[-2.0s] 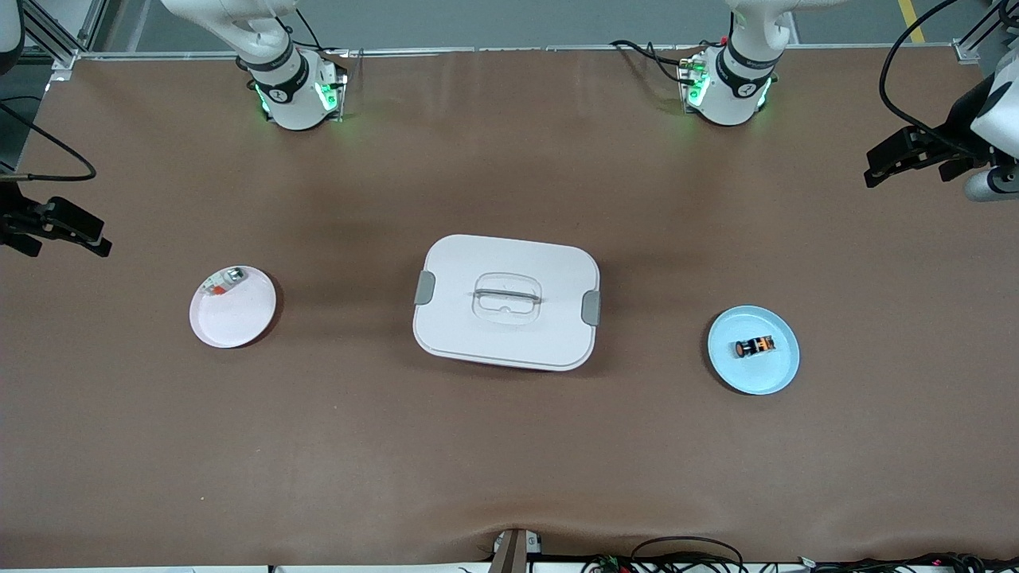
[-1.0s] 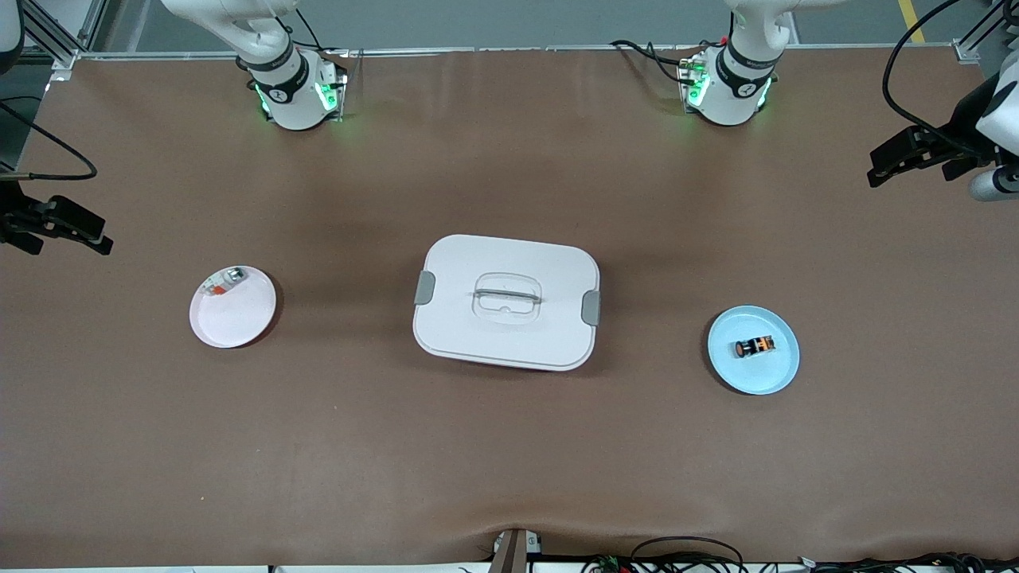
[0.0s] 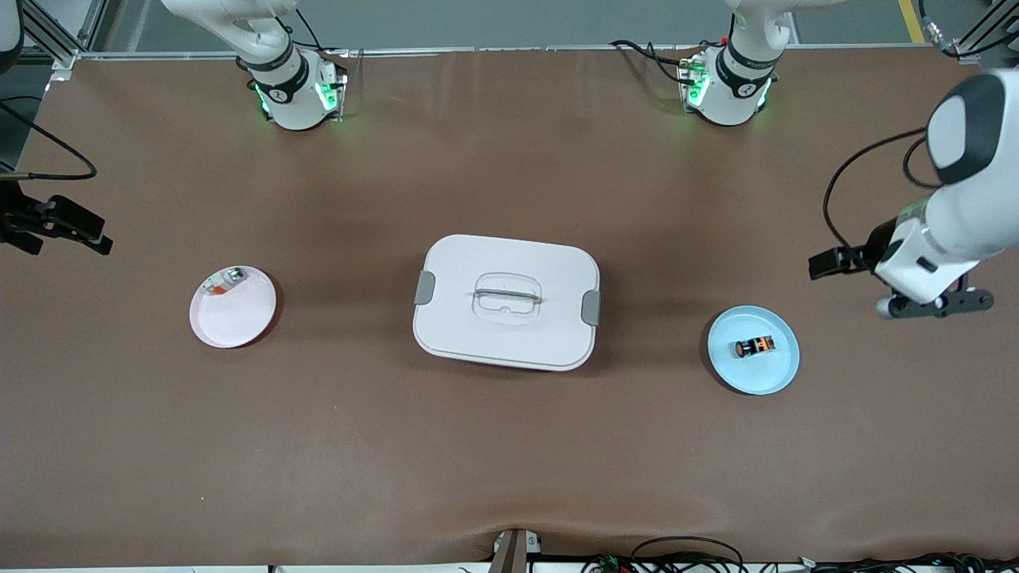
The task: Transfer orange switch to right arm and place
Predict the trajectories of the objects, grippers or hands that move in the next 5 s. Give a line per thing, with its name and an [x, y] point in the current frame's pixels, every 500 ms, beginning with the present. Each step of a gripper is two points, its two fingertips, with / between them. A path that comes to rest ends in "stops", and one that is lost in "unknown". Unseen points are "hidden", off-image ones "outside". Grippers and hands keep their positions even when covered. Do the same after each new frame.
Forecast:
orange and black switch: [755, 345] [755, 345] [755, 345] [755, 345] [755, 345] [755, 345] [739, 341] [720, 336] [699, 330] [641, 304] [581, 280]
robot's left gripper: [814, 275]/[869, 270] [785, 322]/[833, 317] [759, 344]/[802, 339] [745, 349]/[786, 344] [738, 352]/[778, 346] [737, 351]/[772, 346] [740, 354]/[769, 351] [730, 350]/[761, 345] [691, 337]/[723, 325] [628, 316]/[656, 297] [566, 292]/[589, 267]
robot's right gripper: [42, 248]/[106, 249] [42, 248]/[106, 248] [42, 248]/[106, 248] [42, 248]/[106, 248] [41, 248]/[106, 248] [39, 248]/[104, 248] [38, 248]/[103, 248] [38, 248]/[103, 248] [40, 247]/[105, 247] [60, 248]/[124, 246] [182, 224]/[243, 224]

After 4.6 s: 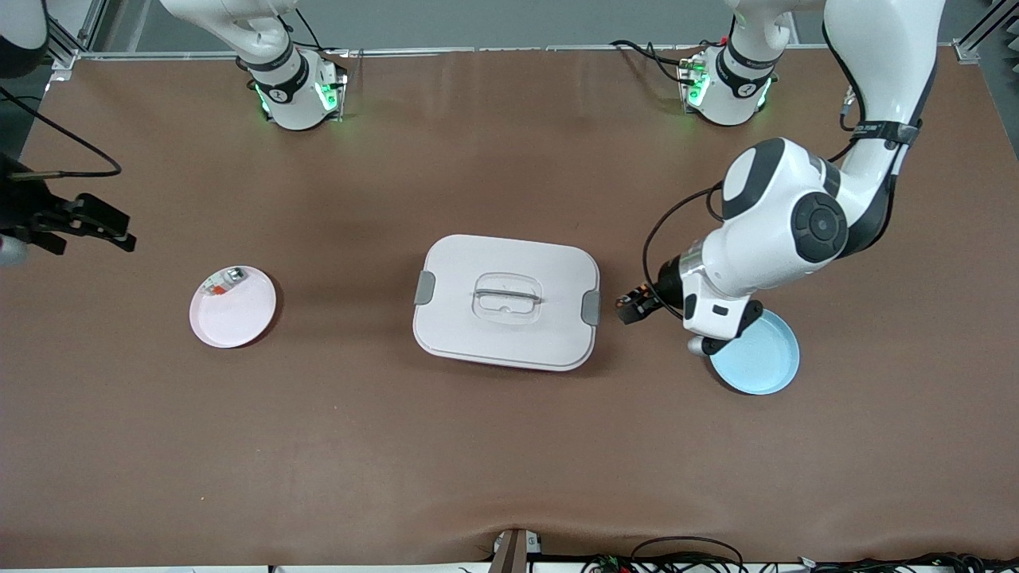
orange and black switch: [634, 301] [573, 277] [513, 254] [498, 250] [484, 247] [472, 245] [470, 242] [470, 242] [470, 242] [455, 237] [414, 234]
robot's left gripper: [621, 312]/[649, 293] [559, 289]/[582, 263] [495, 274]/[515, 244] [466, 271]/[482, 238] [461, 266]/[476, 232] [458, 266]/[473, 231] [455, 263]/[469, 229] [455, 265]/[470, 231] [455, 266]/[470, 231] [450, 269]/[469, 223] [474, 298]/[490, 249]
robot's right gripper: [66, 248]/[131, 246] [202, 218]/[264, 219] [333, 211]/[384, 213] [405, 215]/[449, 217] [417, 227]/[456, 232] [436, 237]/[476, 242] [450, 236]/[489, 241] [464, 242]/[483, 245] [464, 243]/[483, 245] [462, 232]/[481, 235] [417, 215]/[441, 216]

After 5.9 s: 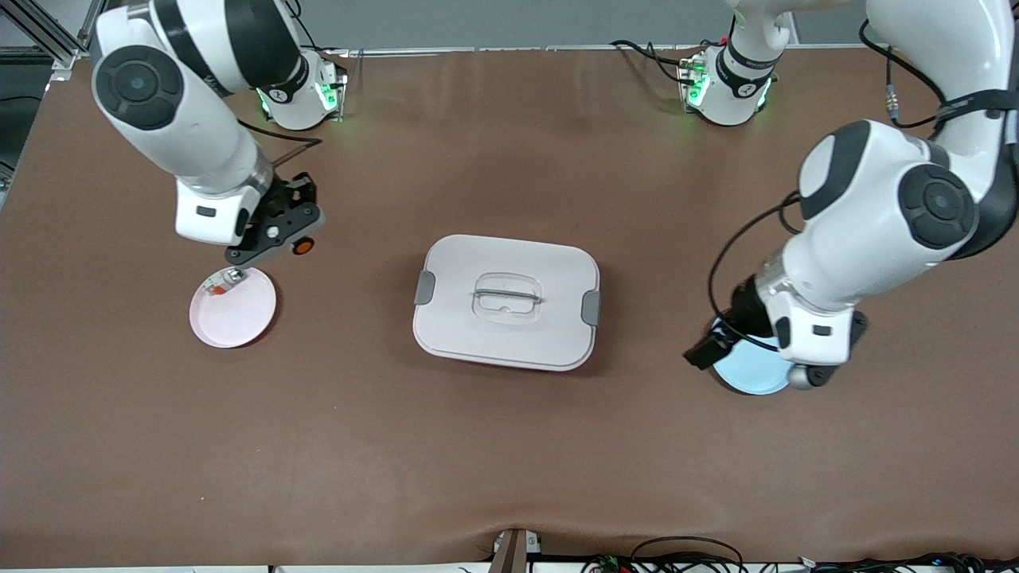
orange and black switch: [298, 240] [243, 253] [197, 278] [206, 297] [224, 304] [230, 309] [236, 311] stops
robot's left gripper: [690, 357]/[724, 320] [786, 359]/[830, 327] [854, 316]/[912, 293] [877, 245]/[945, 233] [863, 207]/[931, 198] [860, 207]/[928, 199] [862, 209]/[929, 200] [861, 214]/[928, 205] stops
robot's right gripper: [279, 236]/[303, 221] [224, 259]/[243, 241] [179, 288]/[194, 268] [192, 310]/[203, 291] [214, 313]/[223, 295] [215, 320]/[223, 301] [224, 319]/[231, 302] [229, 320]/[236, 303] [225, 326]/[236, 301] [208, 327]/[229, 290] [195, 312]/[234, 289]

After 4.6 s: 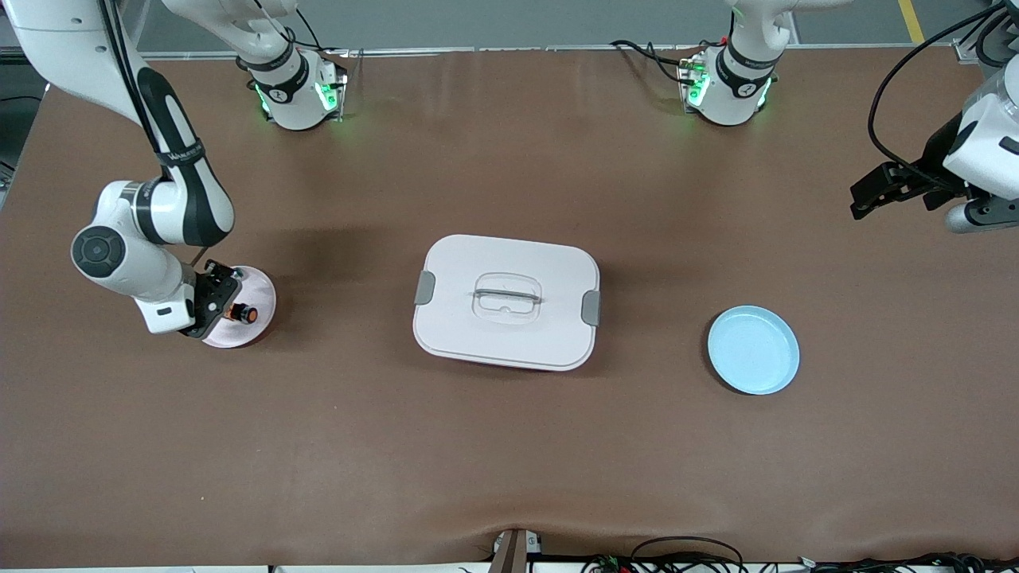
robot's right gripper: [202, 322]/[228, 287] [192, 307]/[235, 292] [178, 301]/[225, 300] [162, 280]/[212, 280] [112, 281]/[170, 283] [92, 269]/[152, 270] [58, 262]/[123, 264] [32, 234]/[99, 237] [30, 208]/[99, 210] [47, 166]/[116, 167] [53, 159]/[120, 160]

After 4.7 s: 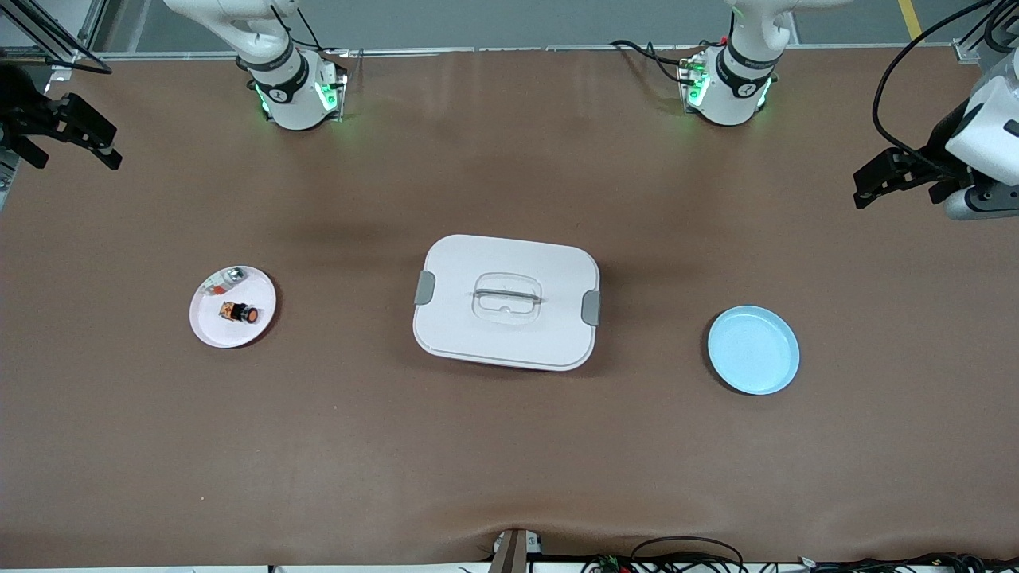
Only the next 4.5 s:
robot's right gripper: [49, 163]/[116, 165] [53, 159]/[120, 160] [53, 159]/[120, 160] [52, 159]/[119, 160] [51, 158]/[118, 160] [61, 165]/[127, 166] [74, 193]/[138, 193] [76, 196]/[139, 196] [84, 190]/[144, 193] [86, 189]/[146, 192]

